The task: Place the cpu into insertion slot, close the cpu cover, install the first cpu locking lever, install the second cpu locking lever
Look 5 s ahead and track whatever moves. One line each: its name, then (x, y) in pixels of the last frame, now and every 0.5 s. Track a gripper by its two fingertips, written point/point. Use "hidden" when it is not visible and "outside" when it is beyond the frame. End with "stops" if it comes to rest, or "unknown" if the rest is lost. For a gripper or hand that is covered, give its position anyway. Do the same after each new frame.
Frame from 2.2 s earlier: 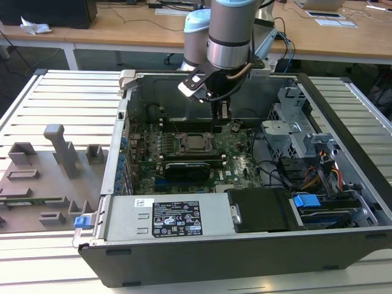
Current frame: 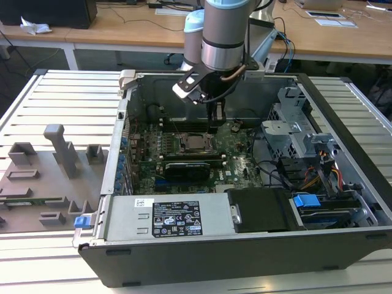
metal cpu locking lever: (204, 137) (204, 137) (204, 137) (204, 137) (204, 137) (204, 137) (203, 138) (203, 138) (197, 142) stops
gripper: (212, 133)/(212, 133) (212, 133)/(212, 133) (212, 134)/(211, 134) (211, 135)/(211, 134) (211, 135)/(211, 135) (211, 136)/(211, 136) (211, 137)/(211, 137) (207, 138)/(207, 138) (198, 139)/(198, 138) (194, 139)/(194, 139) (192, 140)/(192, 139)

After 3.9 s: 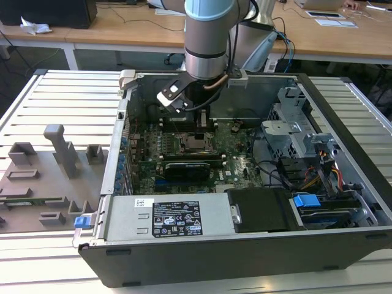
gripper: (199, 138)/(199, 138) (194, 139)/(194, 139) (193, 139)/(193, 139) (190, 140)/(190, 140) (185, 141)/(185, 141) (183, 142)/(183, 142) (182, 143)/(182, 143) (183, 143)/(183, 143) (186, 143)/(186, 143) (189, 143)/(189, 143) (191, 140)/(191, 140)

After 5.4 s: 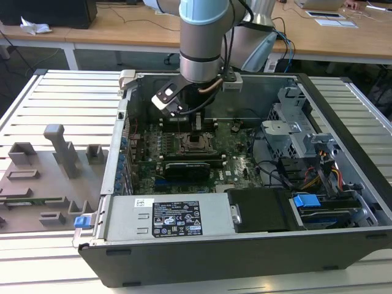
gripper: (196, 141)/(196, 141) (200, 143)/(200, 143) (202, 135)/(202, 135) (203, 128)/(203, 128) (204, 119)/(204, 119) stops

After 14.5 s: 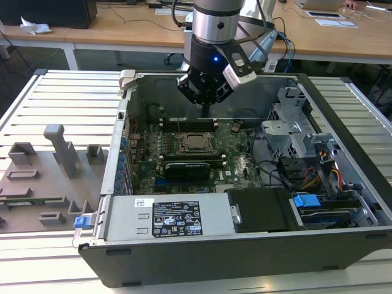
gripper: (204, 116)/(204, 116) (202, 116)/(202, 116) (198, 116)/(198, 116) (192, 116)/(192, 116) (189, 116)/(189, 116) (185, 116)/(184, 116) (181, 116)/(181, 116) (178, 116)/(178, 116) (176, 116)/(175, 116) stops

